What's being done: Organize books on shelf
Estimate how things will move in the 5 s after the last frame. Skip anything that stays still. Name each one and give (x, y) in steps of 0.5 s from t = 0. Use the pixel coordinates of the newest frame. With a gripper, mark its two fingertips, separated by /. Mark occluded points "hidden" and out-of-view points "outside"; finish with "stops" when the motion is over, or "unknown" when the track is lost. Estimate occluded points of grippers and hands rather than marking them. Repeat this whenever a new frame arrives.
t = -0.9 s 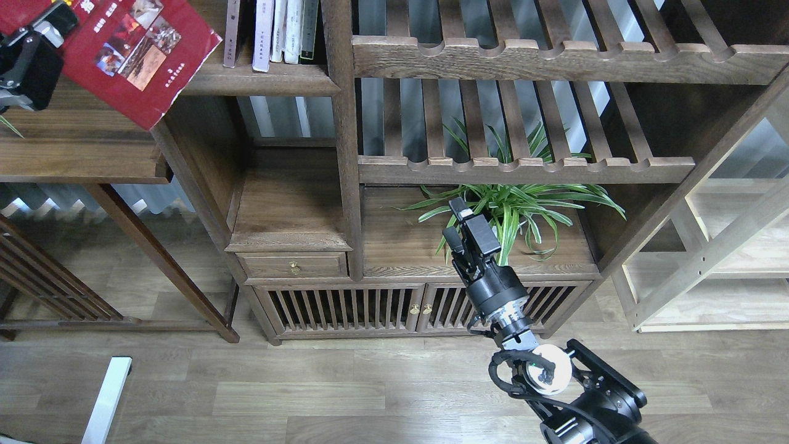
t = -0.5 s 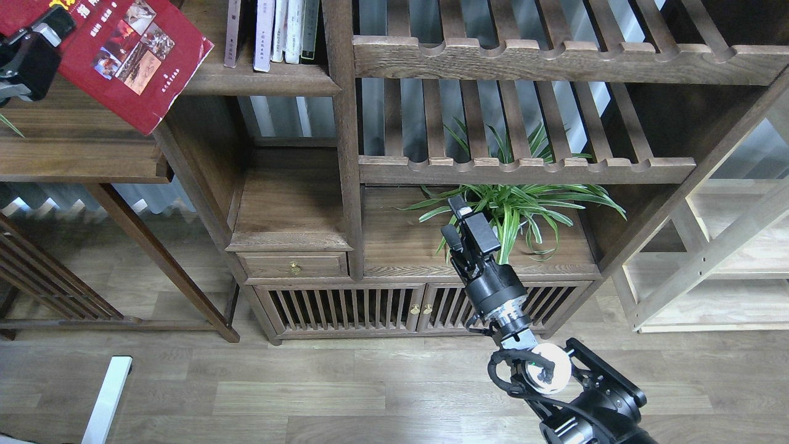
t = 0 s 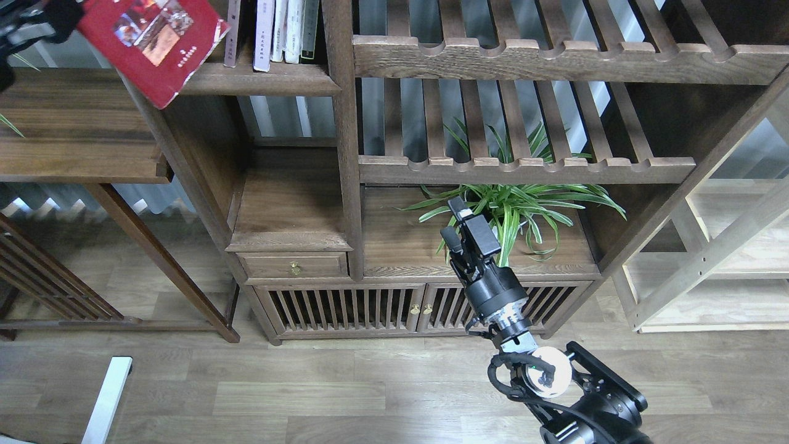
red book: (144, 26) (164, 18) (184, 9) (203, 5) (212, 4) (209, 9) (214, 13) (215, 17) stops
robot's right gripper: (471, 207)/(424, 226) (474, 215)/(427, 232) (475, 217)/(427, 234) (478, 227)/(430, 243) (478, 239)/(431, 255) (478, 238)/(431, 254) (480, 239)/(433, 255) (480, 239)/(433, 255) (479, 242)/(432, 258) (479, 244)/(432, 261) (476, 248)/(429, 265)

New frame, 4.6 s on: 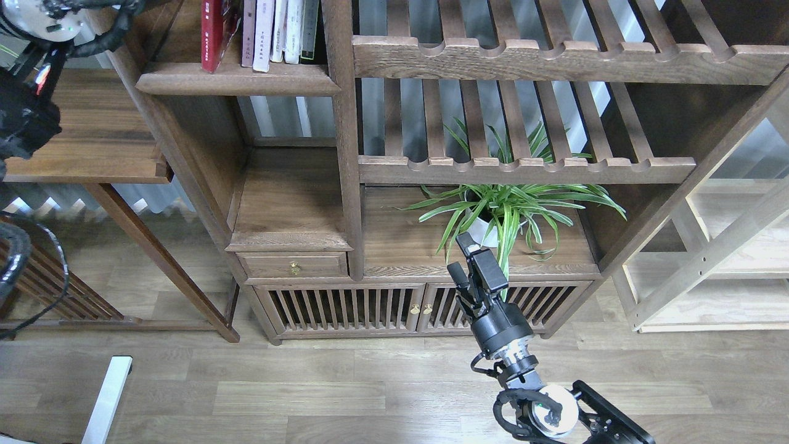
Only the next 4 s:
robot's left gripper: outside outside outside outside outside outside outside/(214, 10) (224, 50)/(250, 121) unknown
robot's right gripper: (478, 245)/(431, 261) (473, 254)/(427, 271) (474, 262)/(427, 279) (474, 265)/(428, 283) (465, 272)/(419, 291) (465, 266)/(418, 285) (465, 243)/(417, 262) (458, 215)/(409, 235) unknown

